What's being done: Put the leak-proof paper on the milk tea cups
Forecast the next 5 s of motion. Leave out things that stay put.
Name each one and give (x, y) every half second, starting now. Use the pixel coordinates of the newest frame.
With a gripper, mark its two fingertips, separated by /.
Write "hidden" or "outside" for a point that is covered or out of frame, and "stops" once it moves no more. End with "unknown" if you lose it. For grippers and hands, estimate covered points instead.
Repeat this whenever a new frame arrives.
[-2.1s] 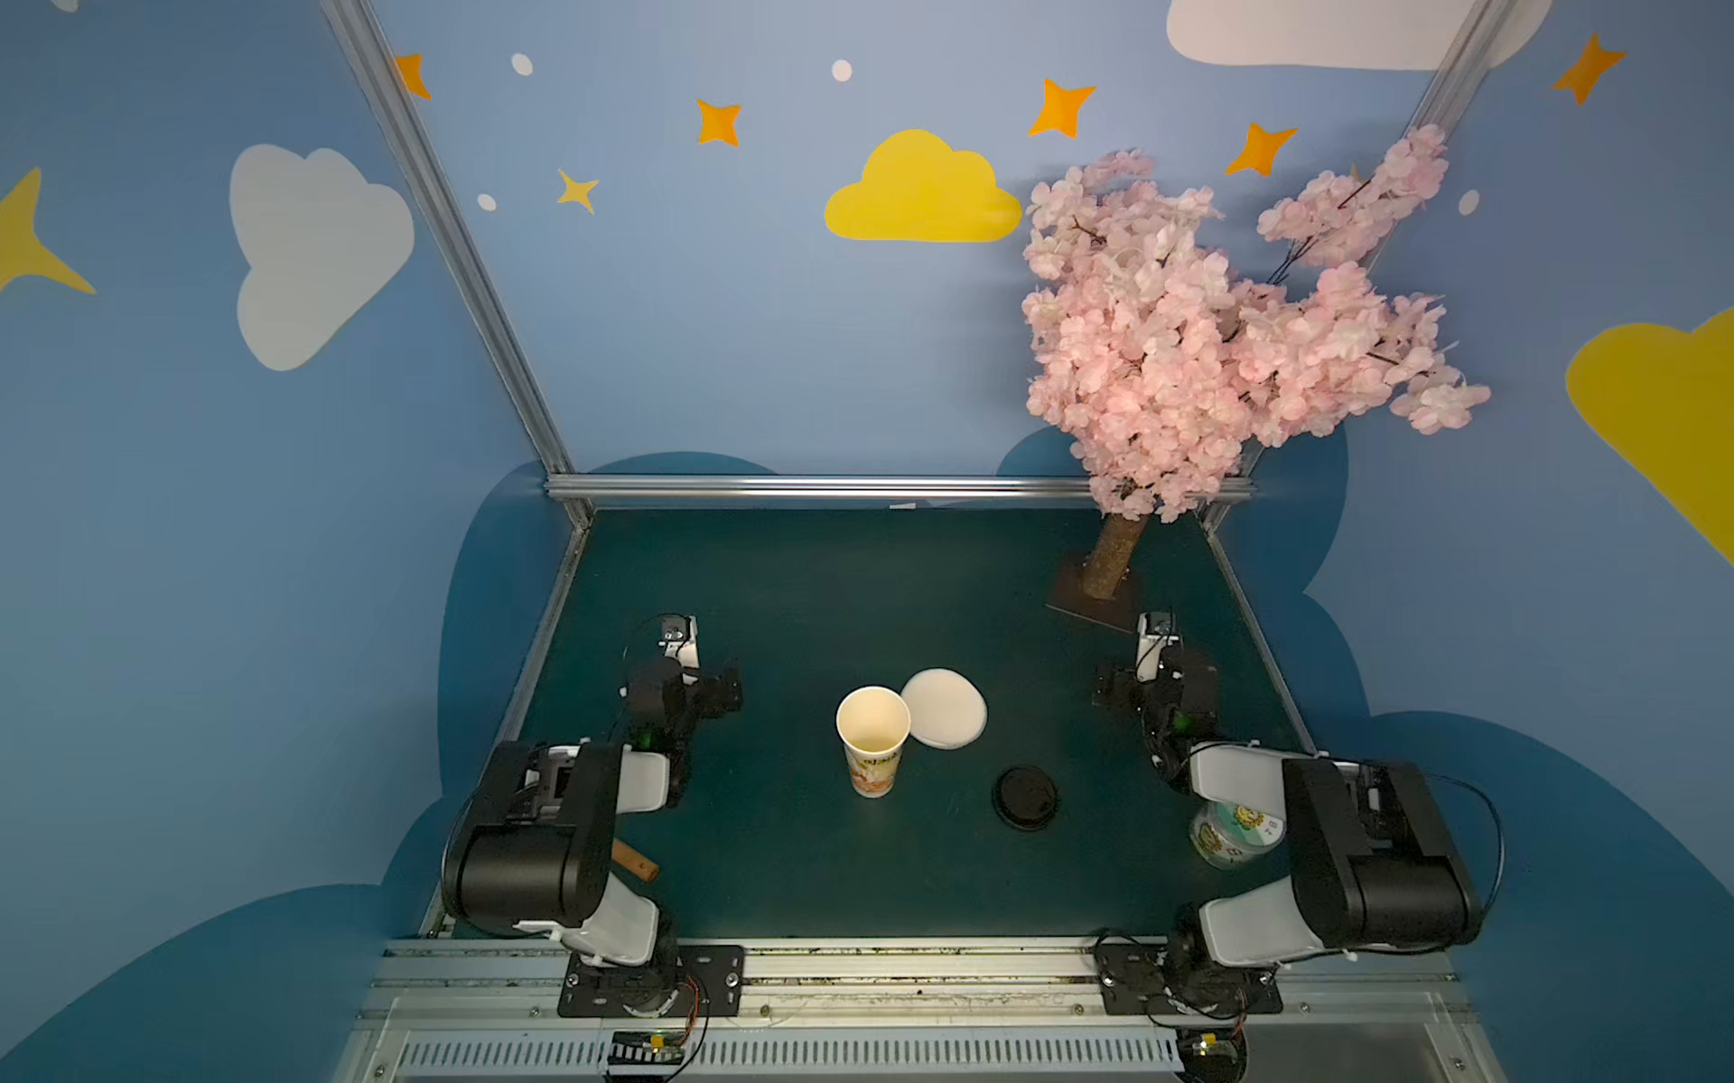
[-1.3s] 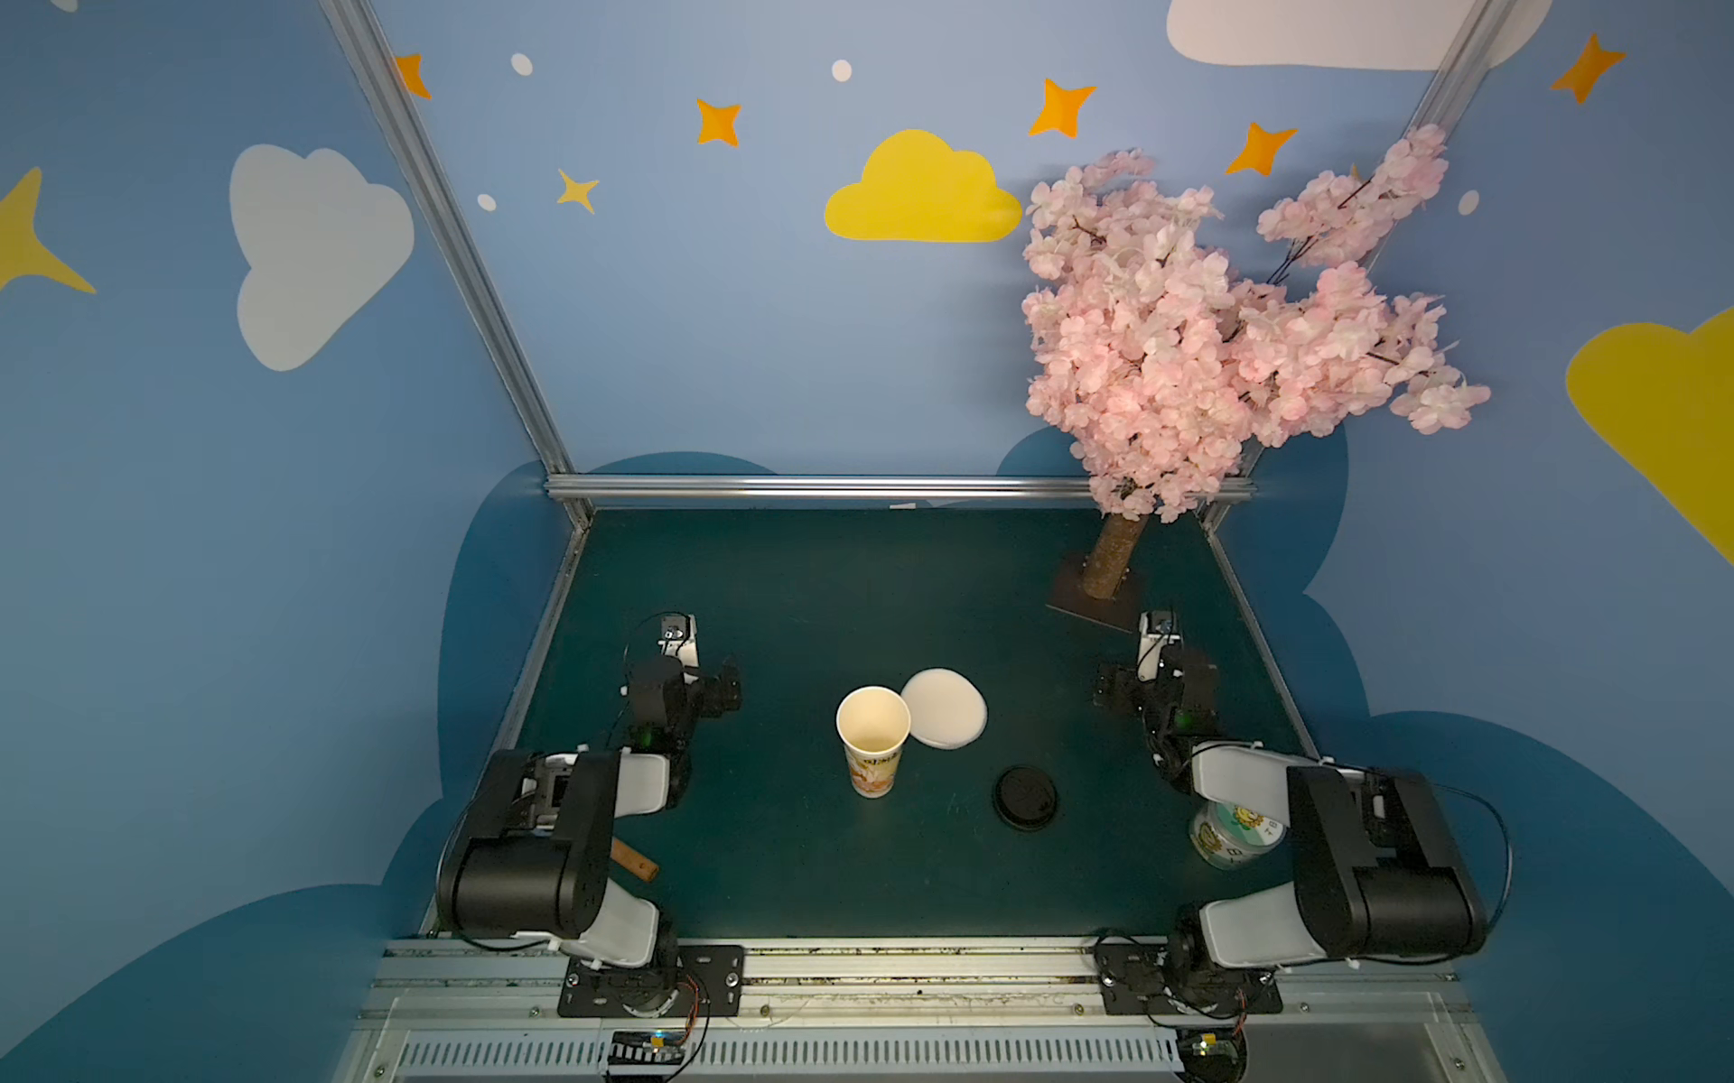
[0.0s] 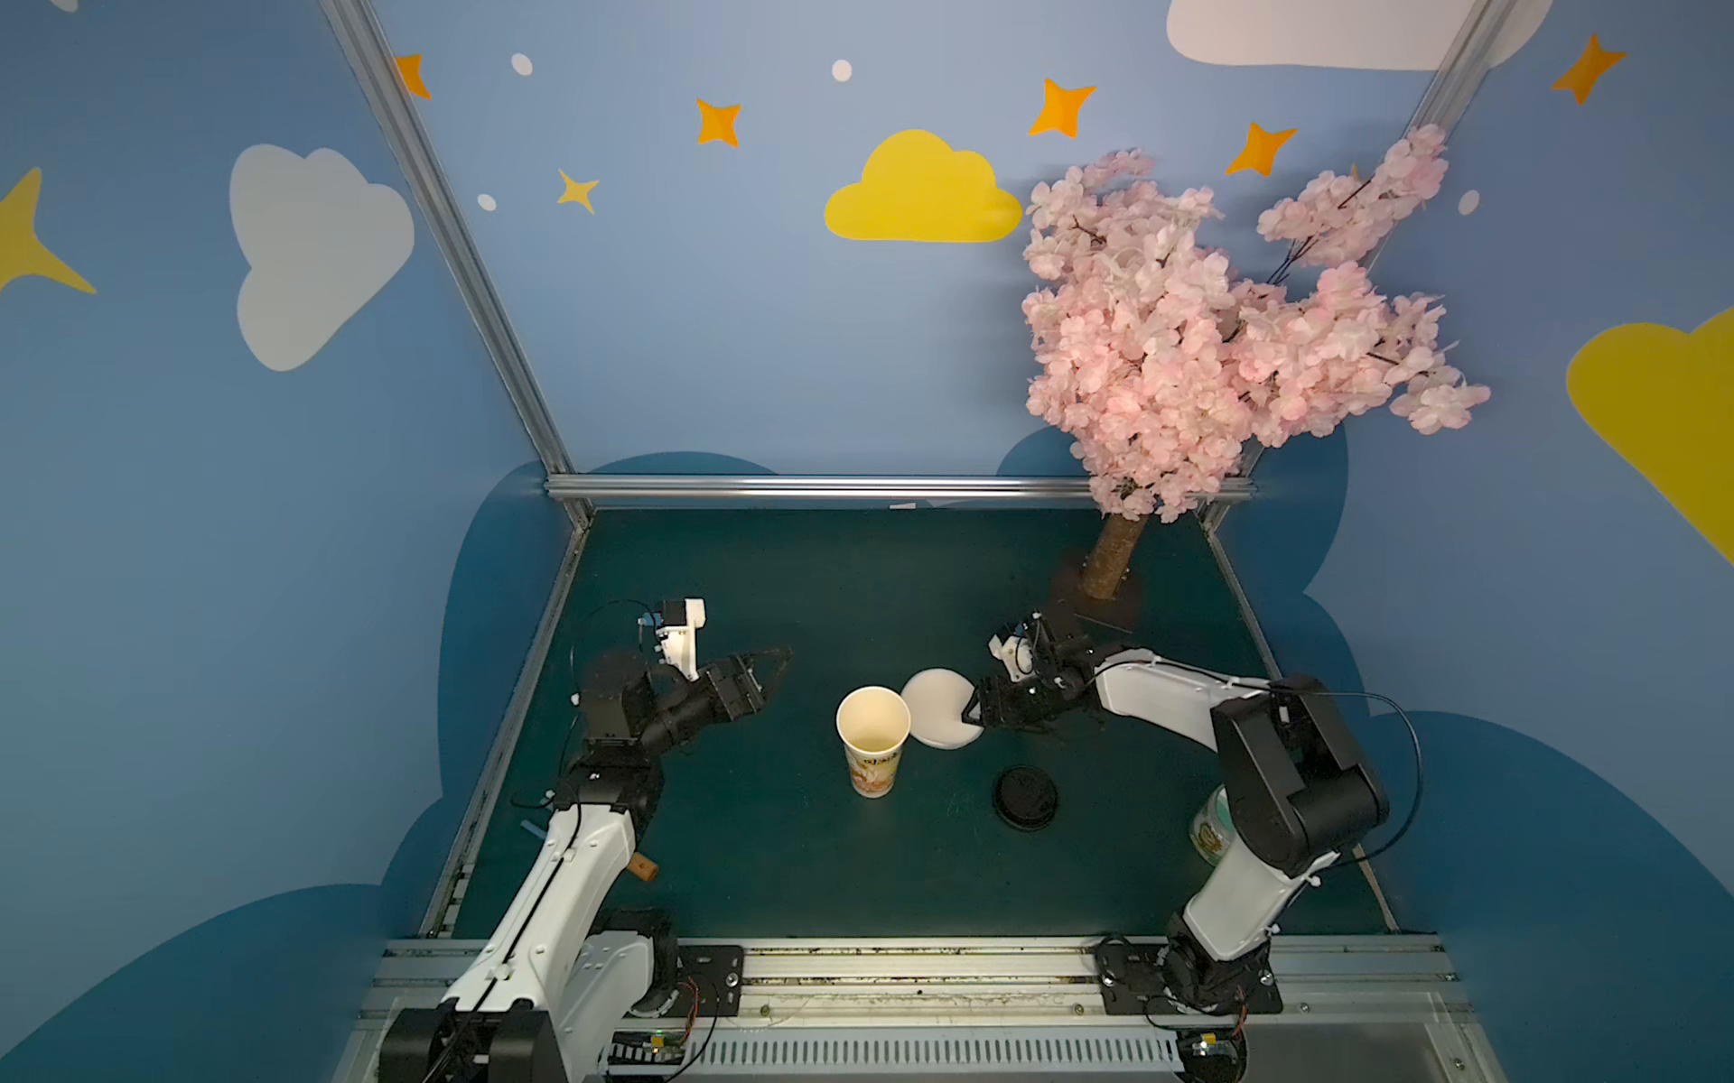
round translucent white paper: (943, 709) (943, 709) (947, 709) (951, 709) (954, 709) (954, 709) (950, 709) (957, 710) (982, 706) (988, 683) (967, 658)
round translucent white paper: (943, 709) (943, 709) (946, 709) (948, 709) (948, 709) (948, 709) (948, 709) (955, 710) (975, 712) stops
left gripper: (786, 650)/(786, 669) (797, 655)/(797, 671) (794, 655)/(794, 674) (796, 654)/(796, 673) (806, 651)/(806, 669) (812, 654)/(809, 671) (813, 655)/(810, 671) (812, 655)/(809, 672) (812, 639)/(820, 659) (830, 602)/(856, 632) (874, 591)/(887, 644)
right gripper: (962, 720)/(973, 701) (967, 712)/(973, 701) (979, 712)/(982, 703) (983, 706)/(986, 696) (980, 692)/(985, 676) (974, 700)/(982, 686) (975, 701)/(980, 694) (990, 699)/(992, 694) (1001, 685)/(1003, 680) (995, 655)/(997, 650) (986, 636)/(986, 630)

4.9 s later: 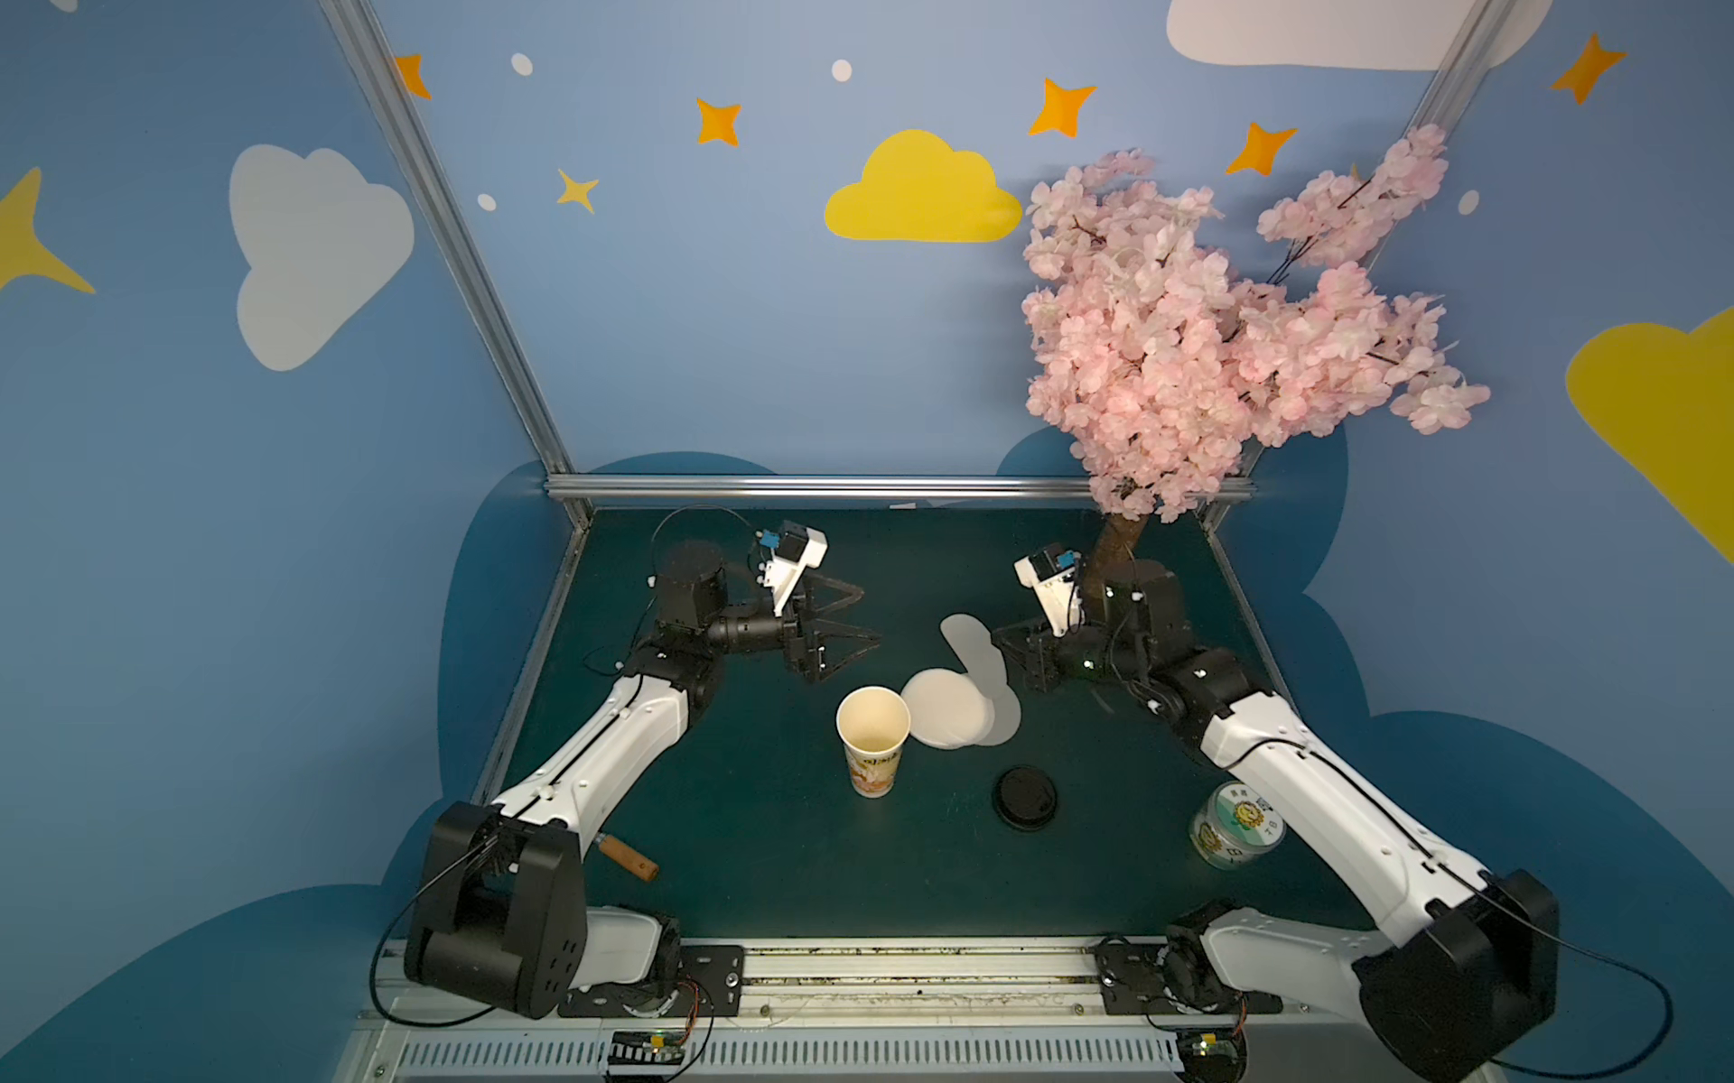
round translucent white paper: (973, 658) (946, 661) (948, 661) (942, 659) (935, 663) (891, 669) (875, 699) (869, 715) stops
left gripper: (864, 590)/(881, 642) (913, 596)/(913, 653) (929, 625)/(929, 647) (928, 637)/(928, 642) (918, 644)/(918, 650) (878, 650)/(878, 655) (859, 680)/(859, 685) (848, 697)/(848, 703) (851, 690)/(851, 696) stops
right gripper: (989, 636)/(989, 631) (975, 634)/(975, 628) (970, 625)/(970, 620) (970, 628)/(970, 623) (970, 642)/(970, 636) (924, 677)/(924, 671) (913, 690)/(913, 685) (910, 697)/(910, 691) stops

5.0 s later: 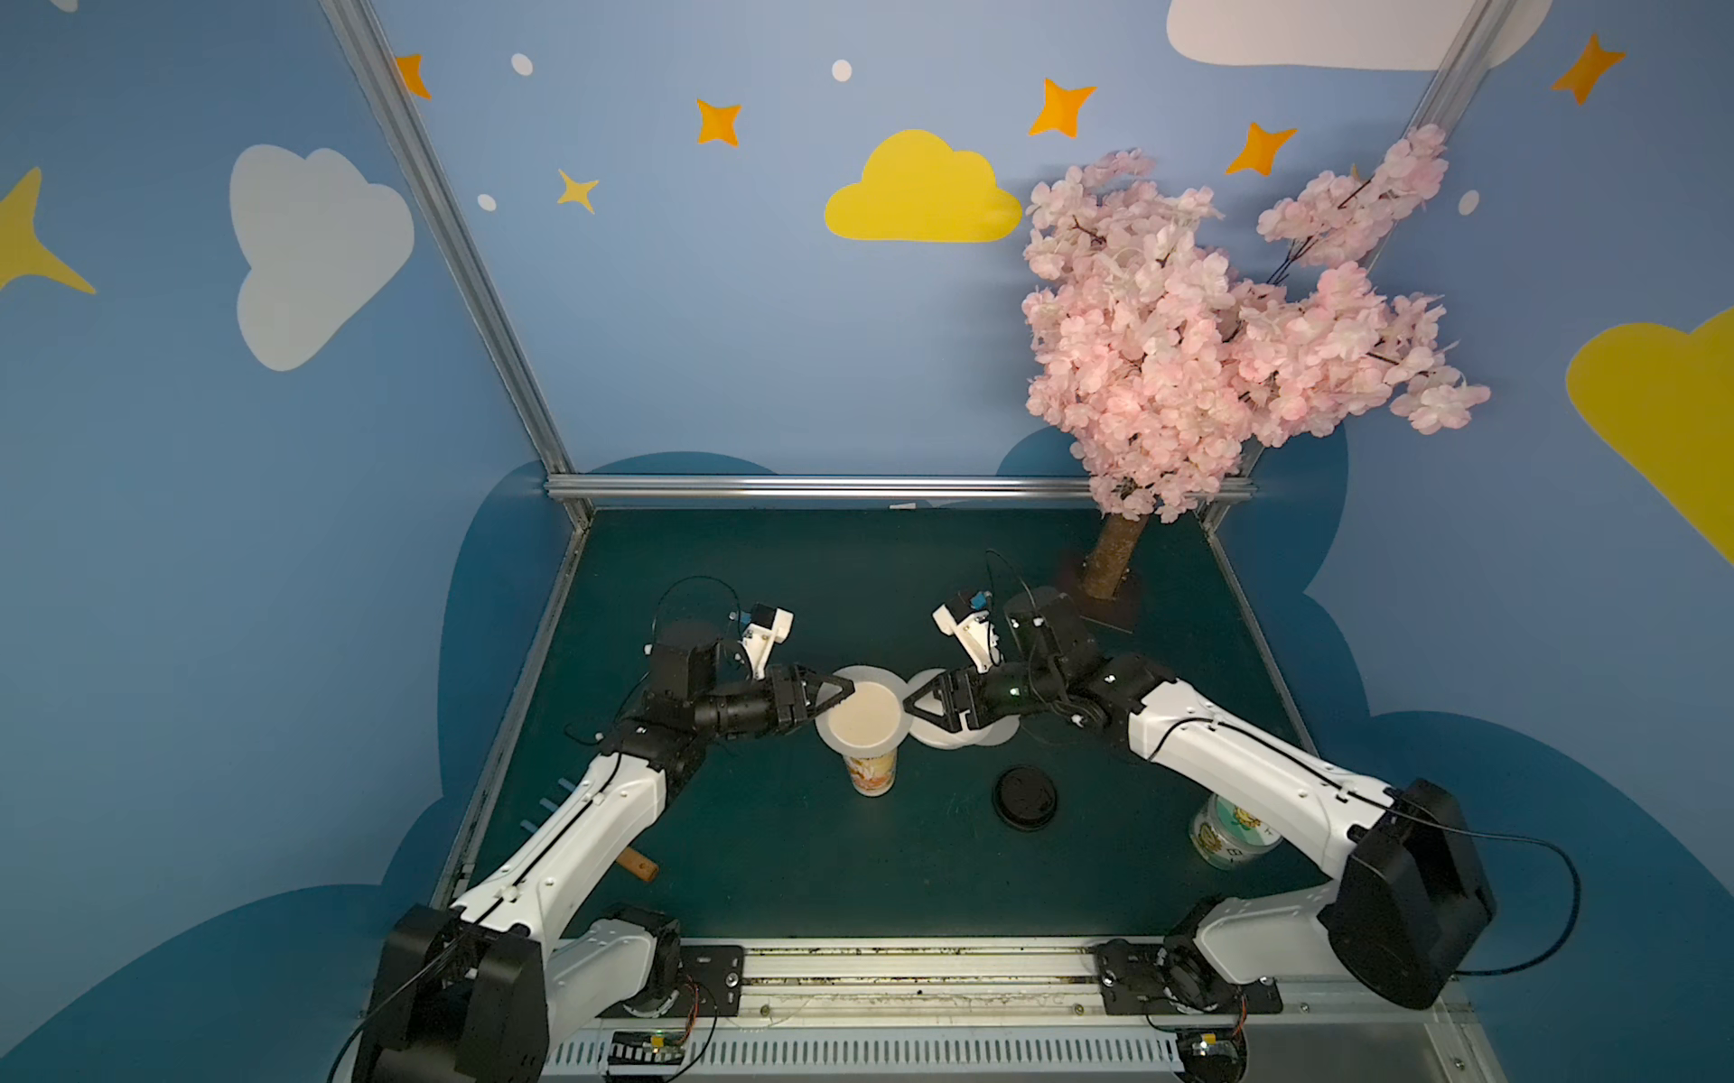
left gripper: (856, 685)/(856, 690) (859, 685)/(859, 693) (853, 671)/(862, 685) (824, 672)/(838, 688) (829, 677)/(843, 690) (829, 677)/(843, 690) (816, 674)/(830, 690) stops
right gripper: (902, 707)/(902, 701) (902, 709)/(902, 704) (900, 709)/(900, 704) (894, 710)/(894, 704) (888, 715)/(888, 709) (884, 715)/(884, 707) (949, 700)/(949, 684) (1002, 779)/(994, 702) (1001, 795)/(991, 723) (1004, 801)/(996, 750) (1007, 801)/(1001, 764)

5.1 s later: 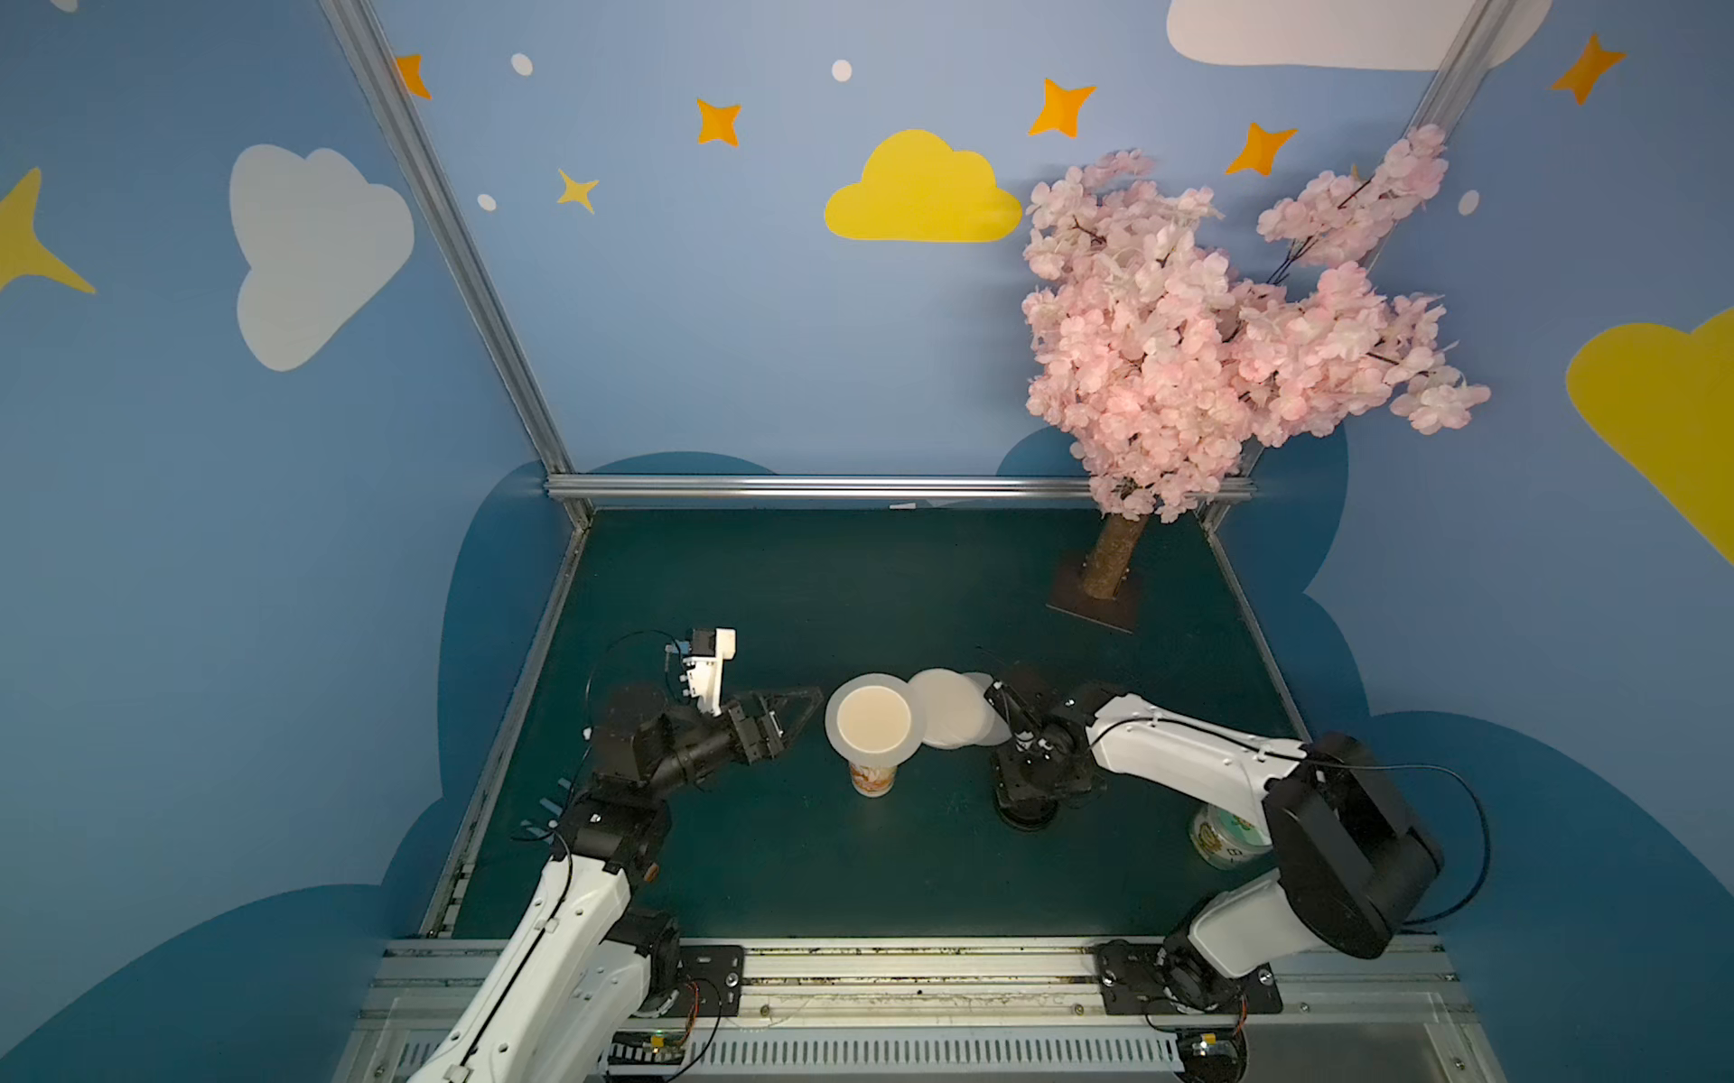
black cup lid: (1027, 796) (1032, 777) (985, 700) (910, 693) (878, 705) stops
right gripper: (1008, 801)/(1002, 766) (1016, 782)/(1013, 750) (969, 718)/(964, 683) (895, 713)/(888, 679) (864, 724)/(852, 691) stops

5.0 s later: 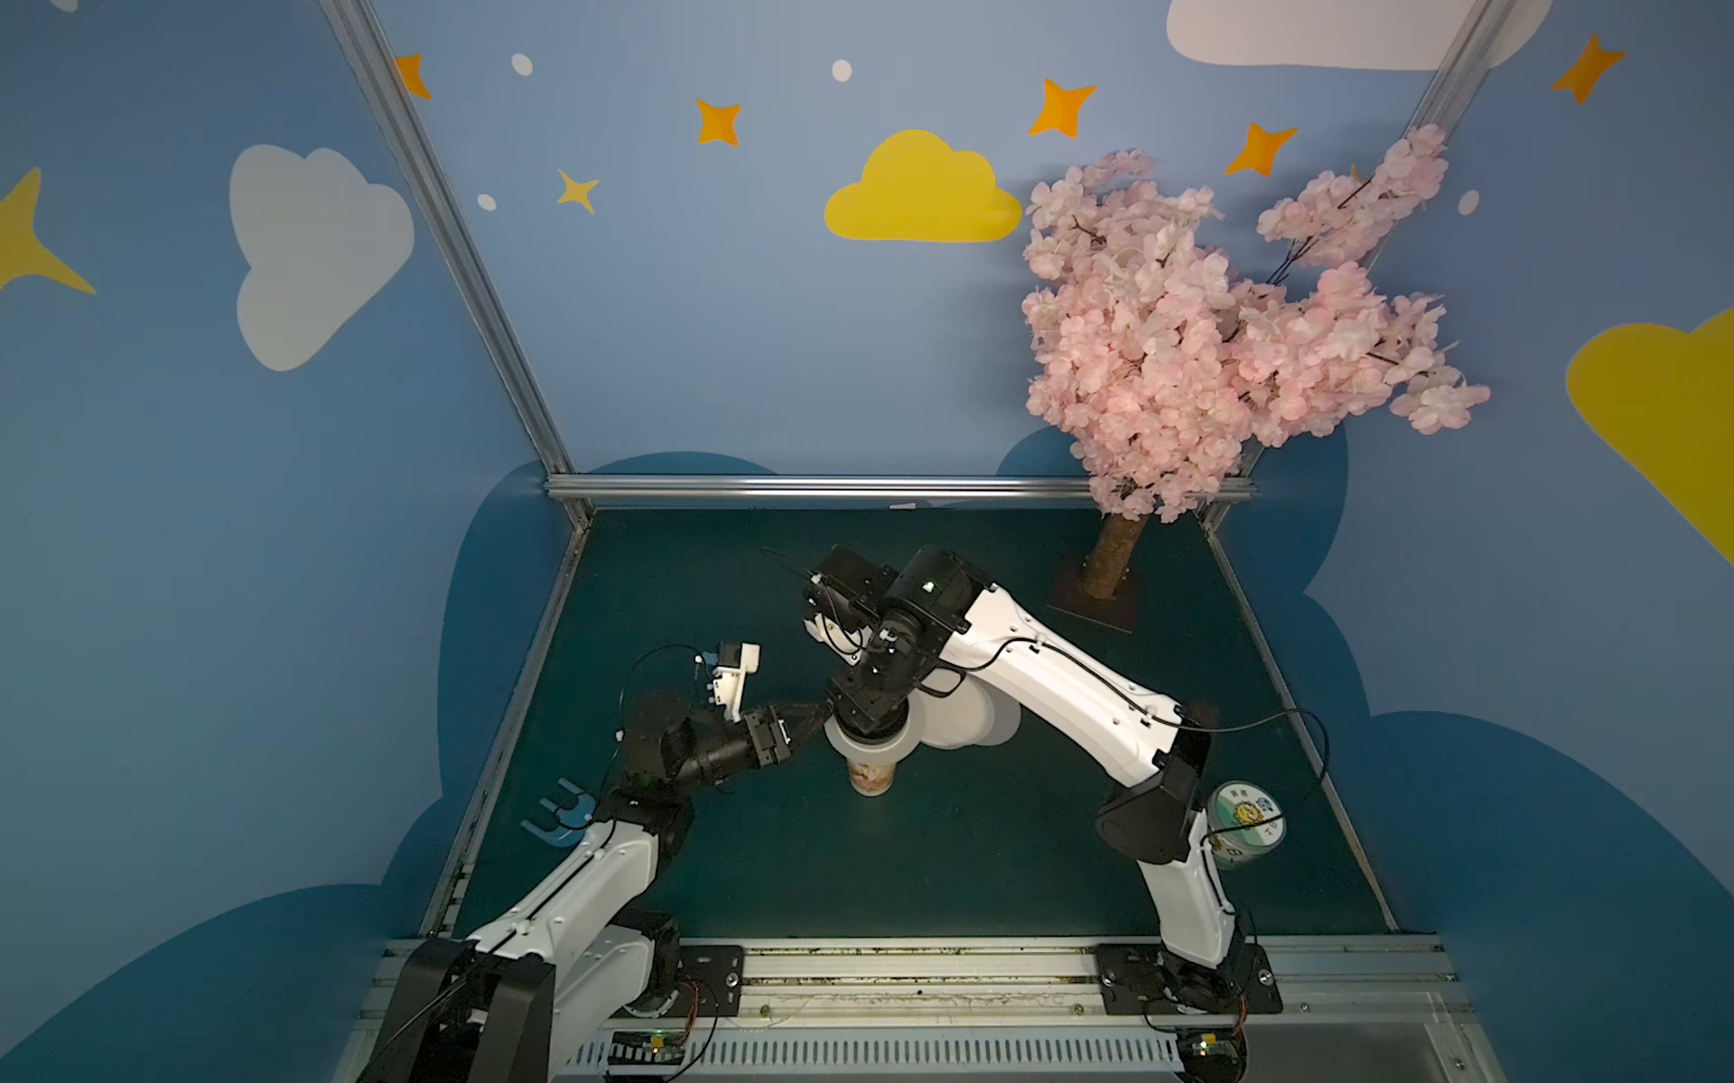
left gripper: (829, 701)/(832, 712) (829, 701)/(832, 712) (831, 702)/(834, 713) (841, 706)/(844, 717) (848, 704)/(851, 715) (851, 707)/(853, 717) (851, 707)/(853, 717) (849, 705)/(852, 716) (856, 708)/(858, 719) stops

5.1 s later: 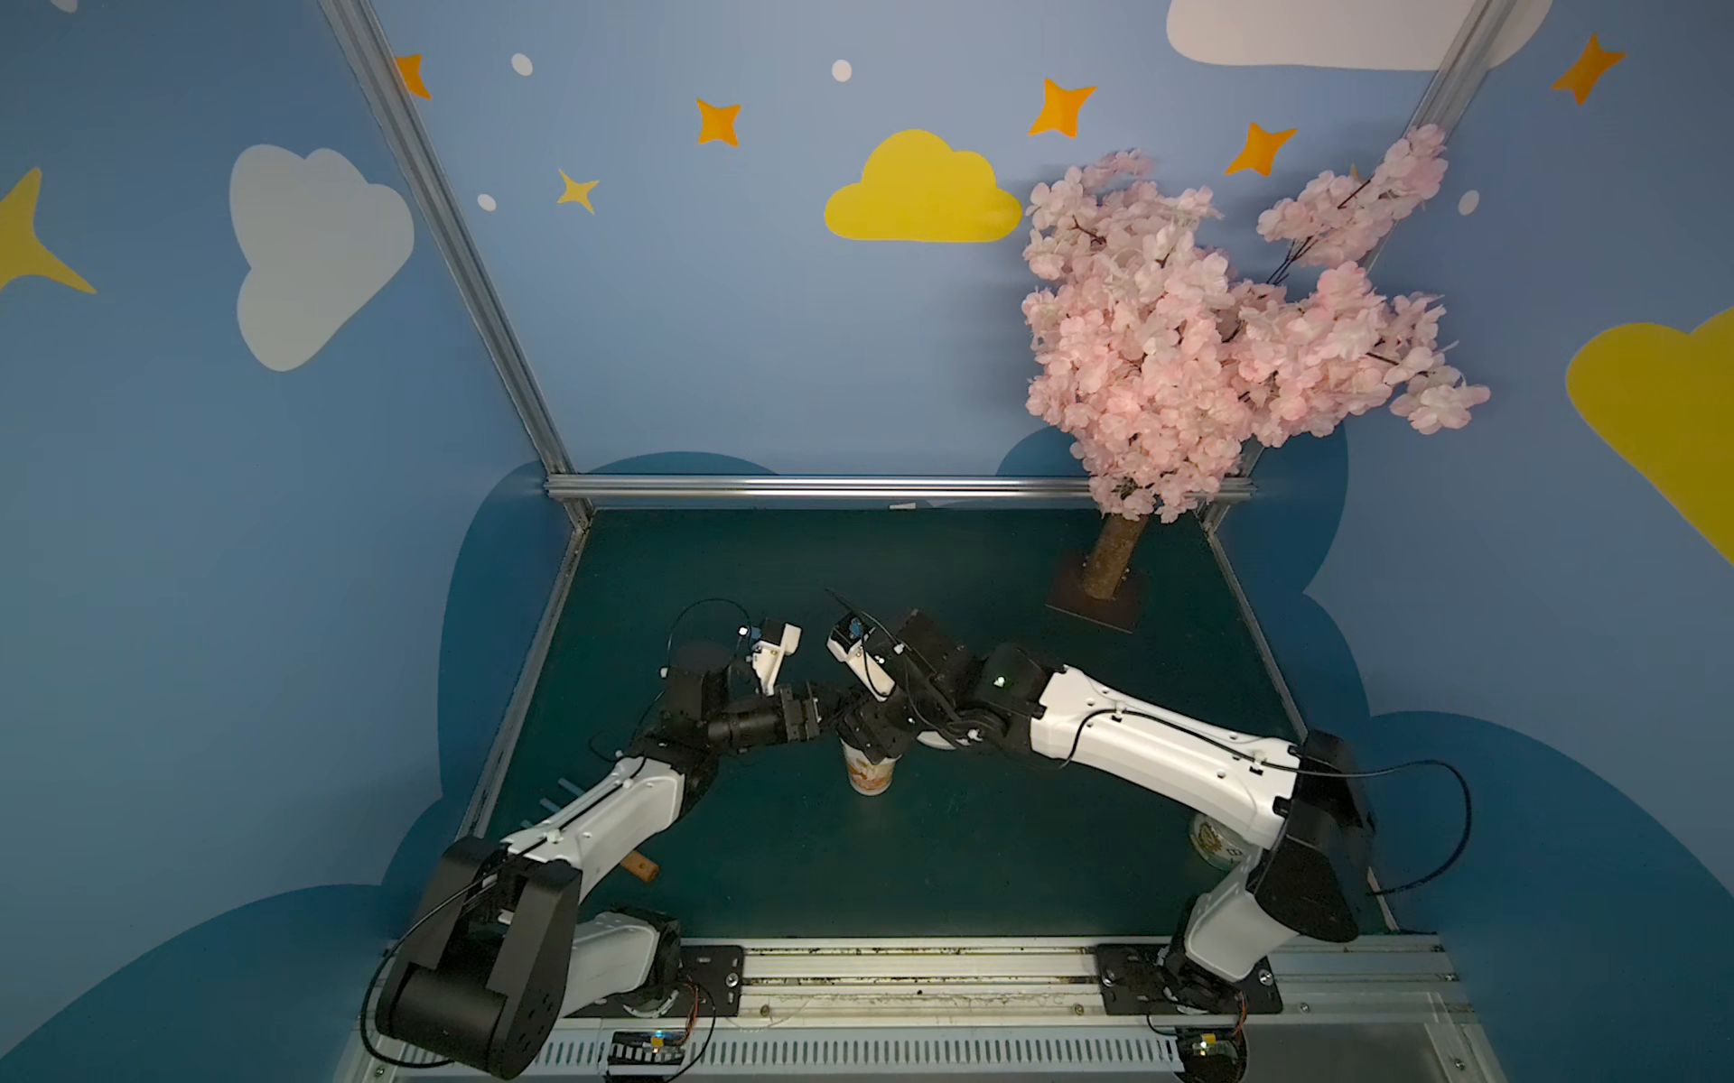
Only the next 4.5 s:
right gripper: (837, 734)/(835, 723) (843, 725)/(841, 714) (869, 706)/(869, 695) (894, 704)/(895, 693) (872, 703)/(877, 691) (865, 699)/(877, 683) (866, 689)/(878, 669) (881, 685)/(883, 663) (895, 702)/(895, 676) (891, 715)/(892, 683)

